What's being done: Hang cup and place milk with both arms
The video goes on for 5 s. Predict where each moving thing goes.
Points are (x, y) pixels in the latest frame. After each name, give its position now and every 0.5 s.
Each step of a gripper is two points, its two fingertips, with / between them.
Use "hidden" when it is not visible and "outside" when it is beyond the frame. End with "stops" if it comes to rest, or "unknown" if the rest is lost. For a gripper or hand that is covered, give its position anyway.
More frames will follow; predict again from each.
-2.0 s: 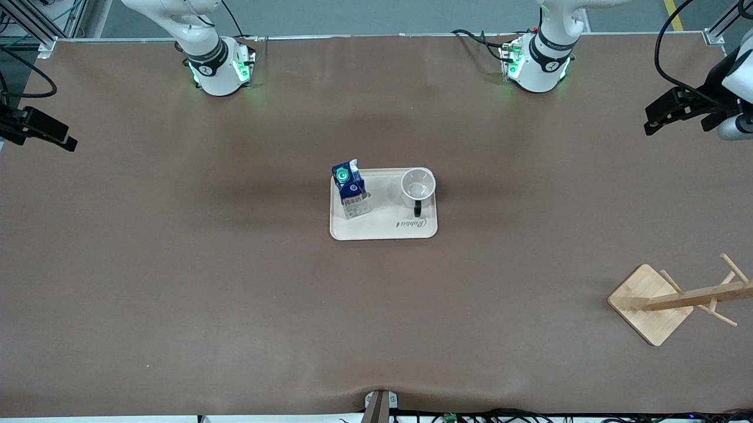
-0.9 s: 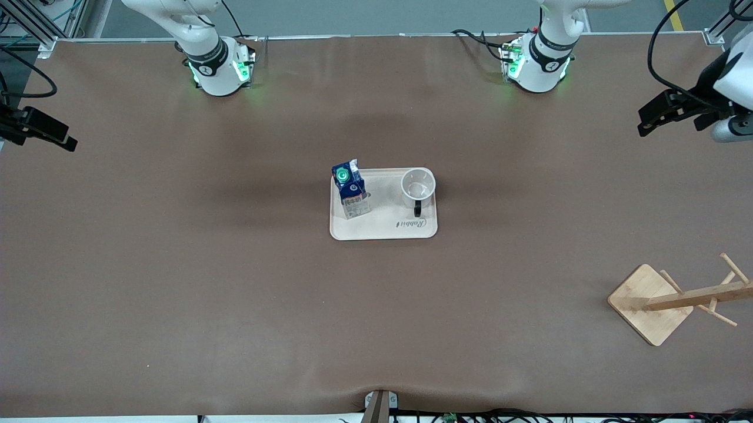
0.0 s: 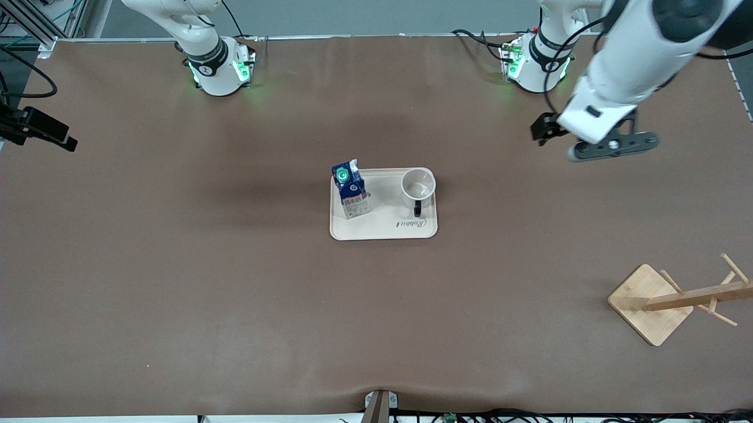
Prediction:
white smiley mug with black handle: (418, 187) (418, 187) (418, 187) (416, 187) (414, 188) (414, 195) (444, 204) (519, 208) (597, 206) (672, 201) (700, 210)
robot's left gripper: (543, 141)/(587, 134) (488, 165)/(526, 161) (442, 182)/(475, 177) (422, 188)/(448, 184) (424, 185)/(432, 184) (426, 192)/(428, 192) (455, 197)/(457, 197) (538, 207)/(541, 207) (634, 197)/(637, 197) (707, 199)/(710, 200) (727, 213)/(730, 214)
robot's right gripper: (26, 141)/(73, 146) (27, 141)/(74, 146) (28, 141)/(74, 147) (38, 145)/(83, 150) (76, 160)/(119, 162) (105, 175)/(146, 173) (190, 191)/(229, 184) (286, 194)/(322, 187) (316, 190)/(351, 181) (330, 182)/(363, 169) (327, 186)/(359, 172)

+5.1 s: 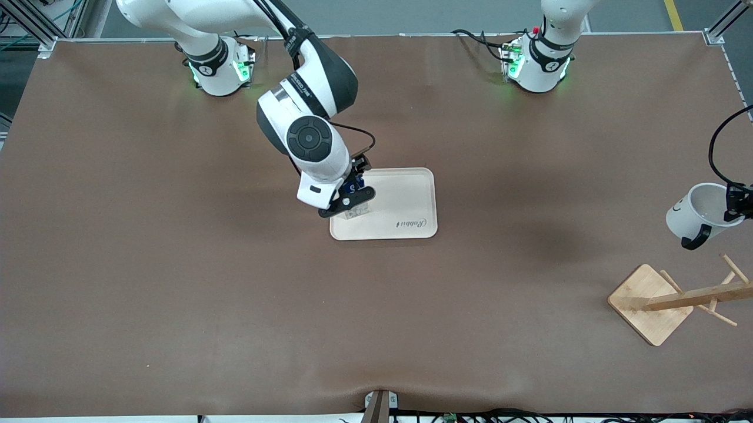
white smiley mug with black handle: (702, 214) (715, 224) (715, 237) (715, 249) (708, 264) (709, 265) (704, 272) (704, 274) (704, 273) (706, 268) (709, 265)
blue and white milk carton: (351, 189) (351, 189) (351, 189) (351, 189) (351, 191) (340, 196) (297, 206) (236, 215) (172, 213) (149, 208) (164, 206)
robot's left gripper: (728, 217)/(731, 218) (745, 229)/(748, 230) (752, 234)/outside outside (746, 243)/outside (724, 224)/outside (687, 214)/(734, 217) (643, 207)/(687, 205) (644, 206)/(691, 202) (646, 202)/(695, 198) (626, 189)/(679, 187)
robot's right gripper: (326, 188)/(358, 173) (329, 189)/(361, 175) (327, 190)/(359, 176) (332, 187)/(363, 172) (336, 187)/(362, 174) (339, 187)/(357, 179) (282, 198)/(301, 190) (210, 208)/(231, 205) (143, 207)/(163, 208) (123, 200)/(142, 201) (142, 199)/(159, 198)

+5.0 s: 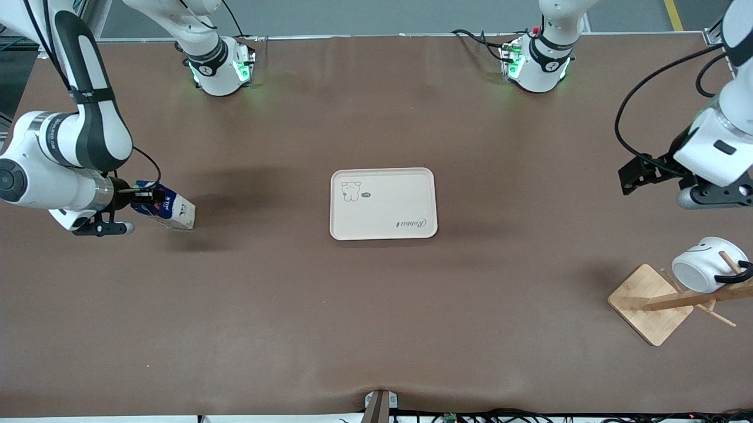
robot's left gripper: (626, 190)/(679, 187) (634, 167)/(689, 161) (648, 154)/(702, 149) (648, 150)/(702, 146) (646, 148)/(698, 144) (645, 147)/(697, 143) (638, 141)/(690, 138) stops
robot's right gripper: (142, 199)/(159, 198) (140, 198)/(158, 197) (130, 199)/(162, 198) (128, 199)/(160, 198) (103, 205)/(140, 203) (45, 197)/(89, 194) (14, 132)/(65, 127) (32, 130)/(82, 125) (34, 129)/(82, 129) stops

